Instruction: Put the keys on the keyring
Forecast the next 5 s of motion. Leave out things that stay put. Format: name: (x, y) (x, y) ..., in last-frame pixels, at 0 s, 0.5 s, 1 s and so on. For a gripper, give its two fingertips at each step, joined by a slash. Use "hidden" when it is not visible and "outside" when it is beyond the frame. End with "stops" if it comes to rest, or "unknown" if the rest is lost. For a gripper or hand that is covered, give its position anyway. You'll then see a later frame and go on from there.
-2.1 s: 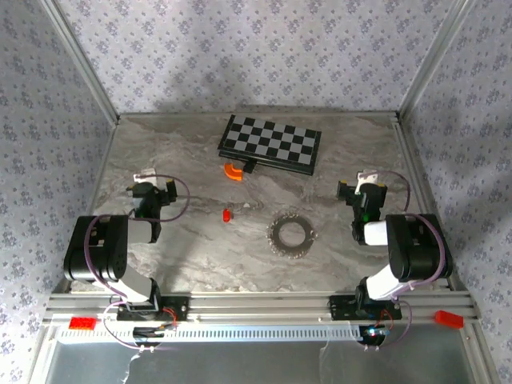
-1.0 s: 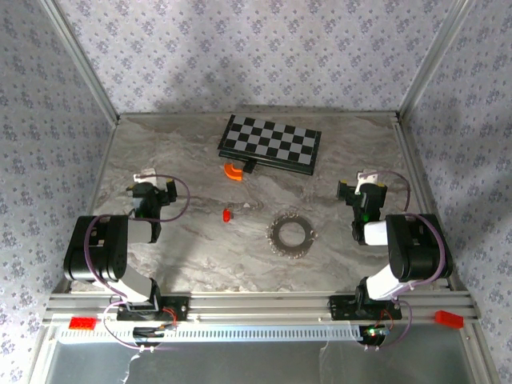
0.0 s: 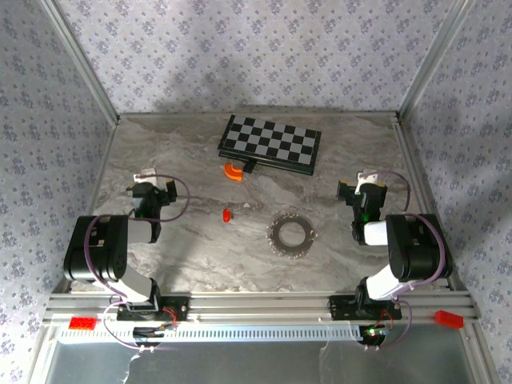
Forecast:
robot's left gripper: (138, 186)/(166, 181) (138, 186)/(166, 181) (138, 186)/(166, 181) (138, 186)/(166, 181) (137, 184)/(165, 179) (151, 174)/(180, 169) (197, 201)/(224, 202) (235, 222)/(254, 231) (246, 232)/(261, 241) (254, 241)/(267, 248) (248, 243)/(260, 248)
robot's right gripper: (347, 182)/(374, 185) (347, 182)/(374, 185) (347, 182)/(374, 185) (346, 182)/(374, 185) (346, 178)/(374, 181) (346, 169)/(374, 177) (315, 205)/(343, 207) (301, 224)/(327, 224) (300, 229)/(320, 229) (304, 243)/(320, 245) (296, 254)/(304, 253)

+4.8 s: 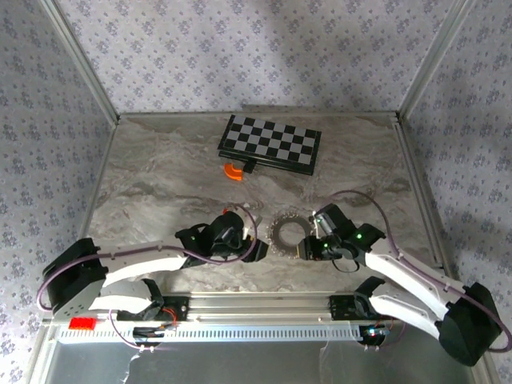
robot's left gripper: (255, 240)/(267, 247) (242, 241)/(253, 247) (239, 242)/(250, 248) (239, 241)/(250, 247) (237, 243)/(248, 248) (237, 243)/(248, 248) (236, 242)/(246, 247) (234, 242)/(245, 248) stops
robot's right gripper: (301, 252)/(311, 252) (292, 254)/(297, 253) stops

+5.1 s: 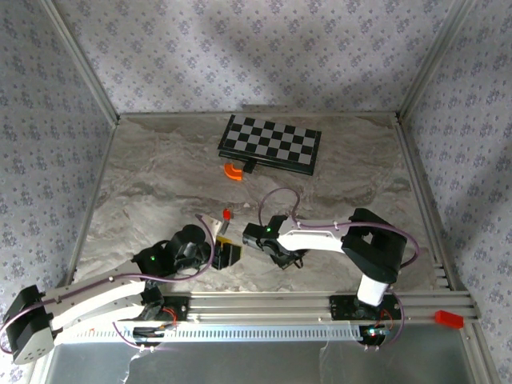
metal ring disc with keyrings: hidden hidden hidden hidden (282, 240) (271, 244) (273, 247) (272, 251) (270, 256) stops
robot's left gripper: (231, 242)/(241, 247) (230, 243)/(240, 248) (229, 242)/(240, 248) (229, 243)/(239, 249) (239, 238)/(246, 246) (245, 233)/(249, 241) (245, 230)/(249, 237) (253, 237)/(256, 247) (257, 239)/(259, 247) (260, 244)/(262, 253) (264, 240)/(266, 248)
robot's right gripper: (294, 256)/(297, 254) (295, 255)/(297, 253) (297, 252)/(297, 251) (294, 242)/(294, 242) (292, 235)/(292, 235) (278, 234)/(279, 233) (275, 238)/(275, 238) (271, 241)/(271, 241) (270, 243)/(271, 243) stops

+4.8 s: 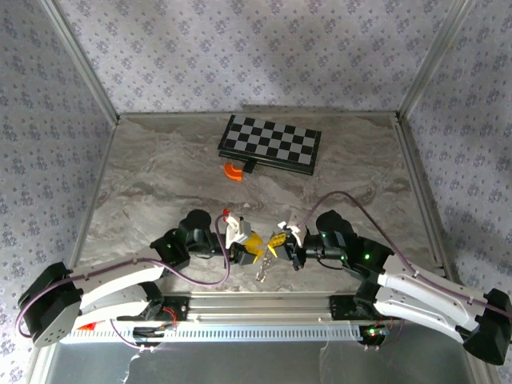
metal ring disc with keyrings: (267, 257) (266, 254) (266, 257) (266, 259) (264, 263) (262, 266) (261, 268) stops
robot's left gripper: (262, 242)/(264, 251) (266, 241)/(266, 249) (267, 243)/(267, 248) (267, 248)/(267, 248) (266, 247)/(266, 247) (261, 261)/(261, 261) (257, 265)/(257, 266) stops
robot's right gripper: (269, 245)/(269, 245) (268, 246)/(268, 245) (268, 246)/(268, 246) (269, 247)/(269, 246) (266, 254)/(273, 238) (270, 271)/(273, 258) (267, 274)/(271, 255) (263, 275)/(267, 256) (262, 275)/(266, 258) (263, 269)/(264, 262) (264, 265)/(264, 265)

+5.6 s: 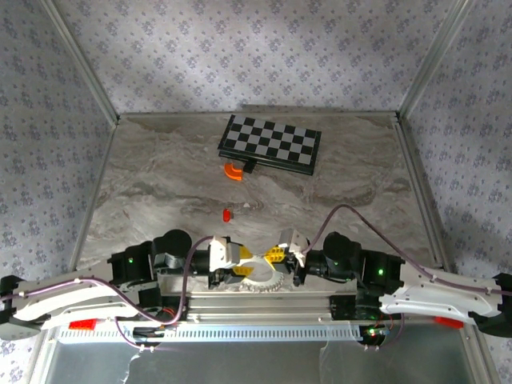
robot's left gripper: (252, 256)/(253, 268) (259, 251)/(261, 260) (256, 245)/(257, 253) (259, 250)/(260, 252) (258, 253)/(258, 253) (255, 257)/(255, 257) (251, 262)/(251, 263) (251, 266)/(251, 266) (252, 270)/(252, 270) (252, 271)/(252, 271) (252, 254)/(253, 276)
robot's right gripper: (266, 257)/(266, 256) (264, 252)/(265, 252) (265, 251)/(265, 251) (265, 252)/(266, 252) (264, 254)/(264, 254) (265, 269)/(268, 257) (262, 272)/(264, 261) (258, 275)/(260, 265) (260, 273)/(261, 262) (258, 275)/(258, 272) (260, 270)/(260, 270)

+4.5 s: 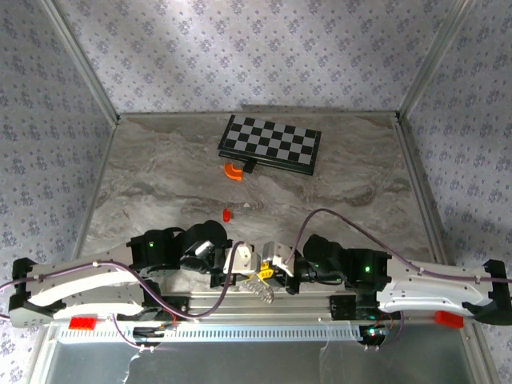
metal ring disc with keyrings: (257, 278) (258, 277) (247, 270) (254, 268) (257, 270) (259, 256) (260, 248) (261, 243) (266, 238) stops
robot's left gripper: (252, 271)/(252, 271) (252, 254)/(252, 276) (246, 255)/(247, 267) (250, 254)/(251, 260) (252, 256)/(252, 257) (253, 238)/(253, 238) (256, 233)/(256, 233) (259, 227)/(259, 227) (262, 221)/(262, 221) stops
robot's right gripper: (258, 274)/(258, 272) (260, 270)/(260, 270) (255, 260)/(255, 260) (255, 257)/(255, 257) (258, 260)/(259, 256) (259, 271)/(266, 249) (266, 249)/(270, 242) (268, 241)/(268, 241) (272, 236)/(273, 235) (277, 238)/(278, 238) (277, 239)/(278, 239)

